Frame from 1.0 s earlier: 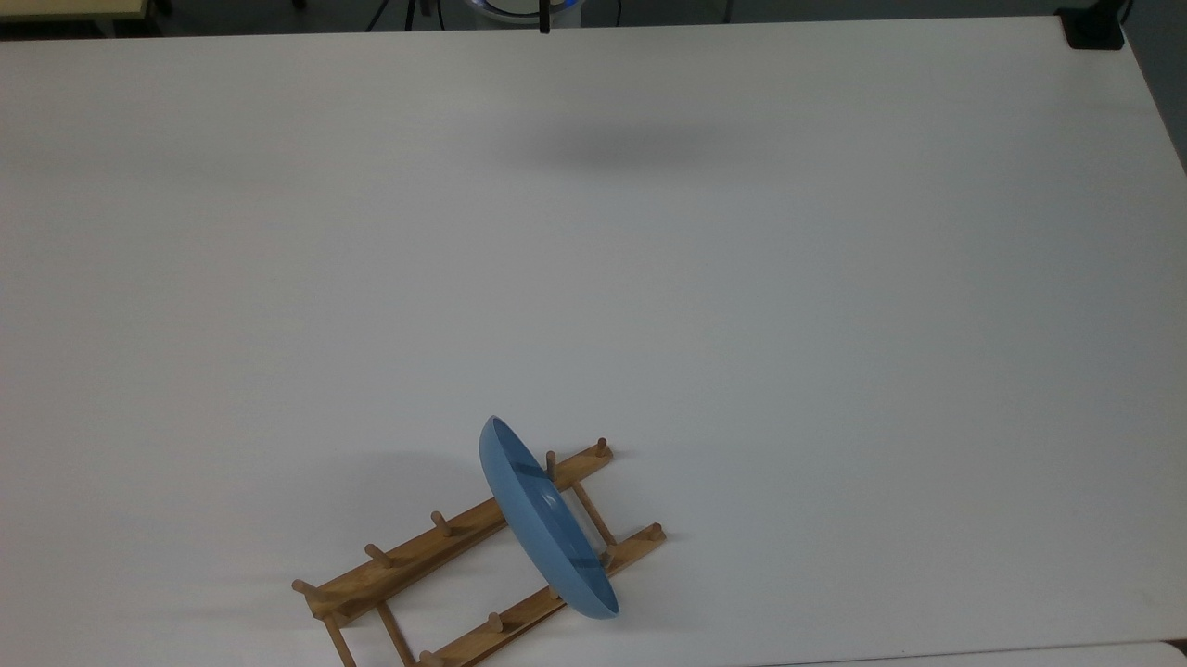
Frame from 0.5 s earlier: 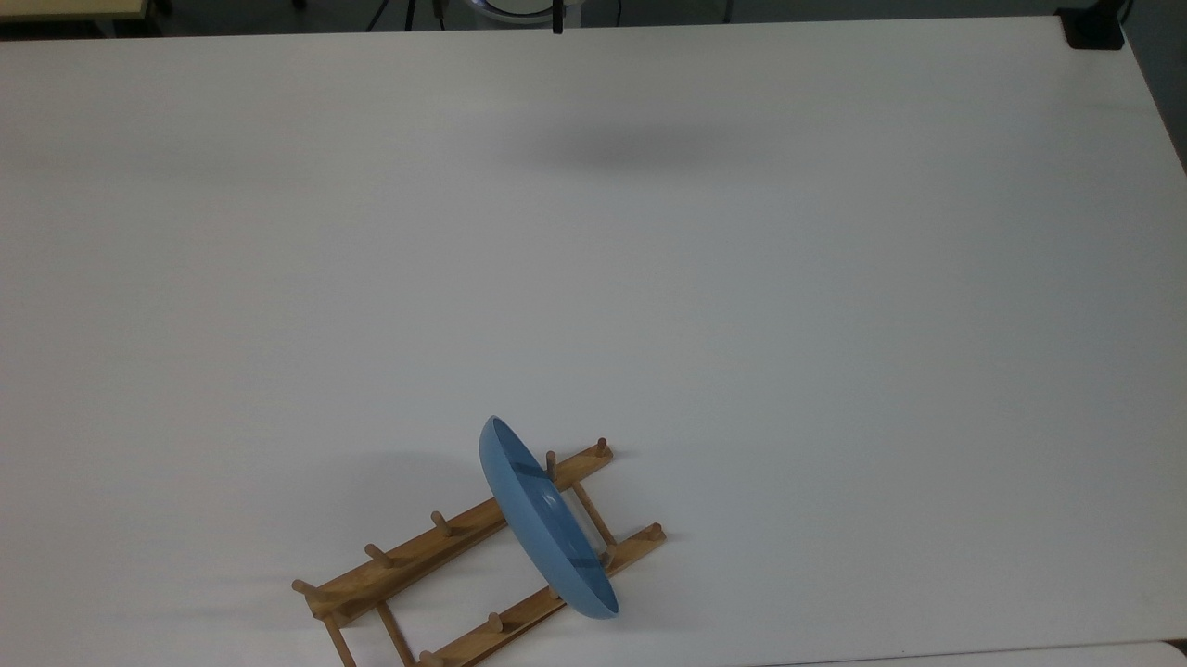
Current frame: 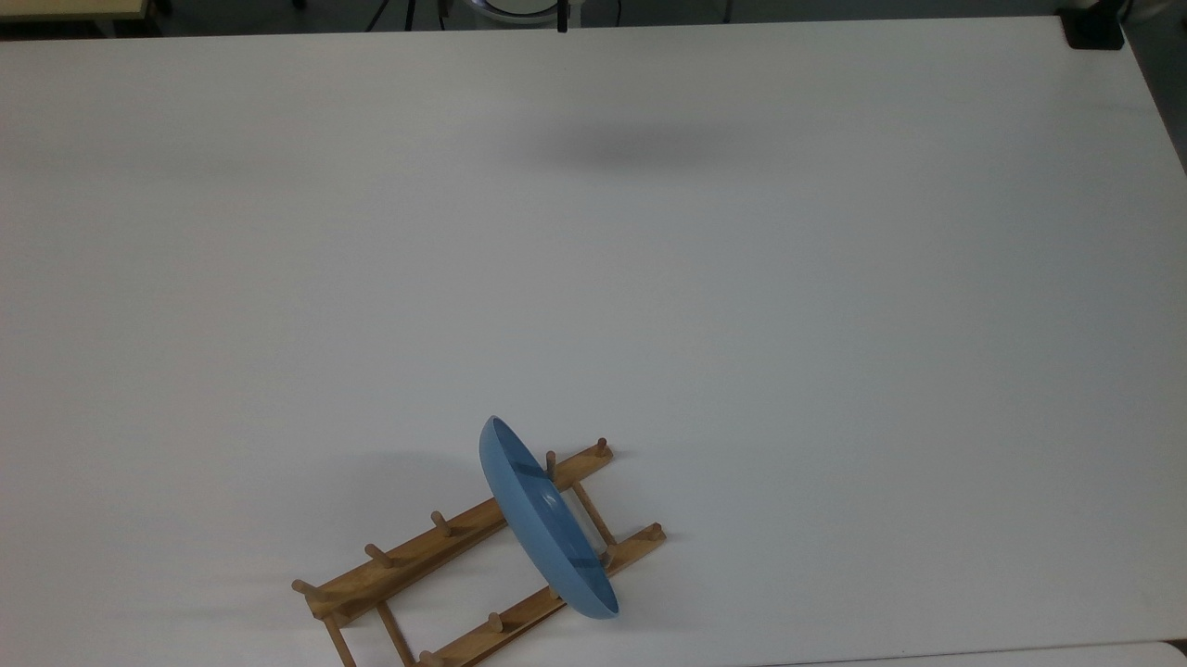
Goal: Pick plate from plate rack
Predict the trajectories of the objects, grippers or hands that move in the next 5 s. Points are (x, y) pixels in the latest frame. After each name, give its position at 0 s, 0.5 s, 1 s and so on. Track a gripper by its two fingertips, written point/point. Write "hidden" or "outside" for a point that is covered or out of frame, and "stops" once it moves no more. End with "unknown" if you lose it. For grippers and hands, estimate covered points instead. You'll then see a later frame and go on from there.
gripper: (451, 12)/(558, 25) (456, 10)/(563, 23) (456, 10)/(563, 23) (460, 60)/(565, 69) (474, 176)/(583, 178) (503, 291)/(615, 288) (465, 384)/(570, 393) (429, 409)/(530, 428) (442, 430)/(521, 445) (471, 448)/(485, 450) (472, 449)/(479, 450)

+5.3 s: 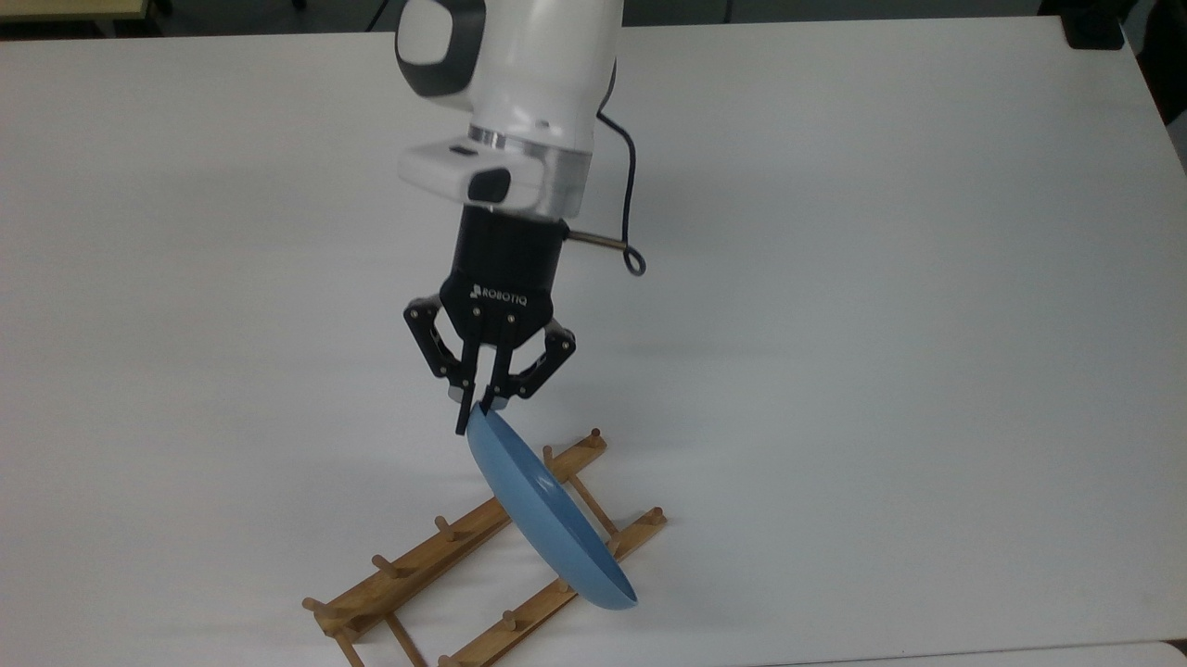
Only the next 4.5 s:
blue plate: (549, 508) (526, 414) (539, 255) (566, 135) (567, 161) (567, 203) (570, 212) stops
gripper: (465, 436)/(473, 438) (426, 343)/(434, 345) (467, 166)/(474, 167) (469, 132)/(475, 129) (487, 171)/(492, 168) (492, 214)/(497, 211) (464, 230)/(513, 210) (416, 150)/(501, 150) outside (373, 6)/(477, 29)

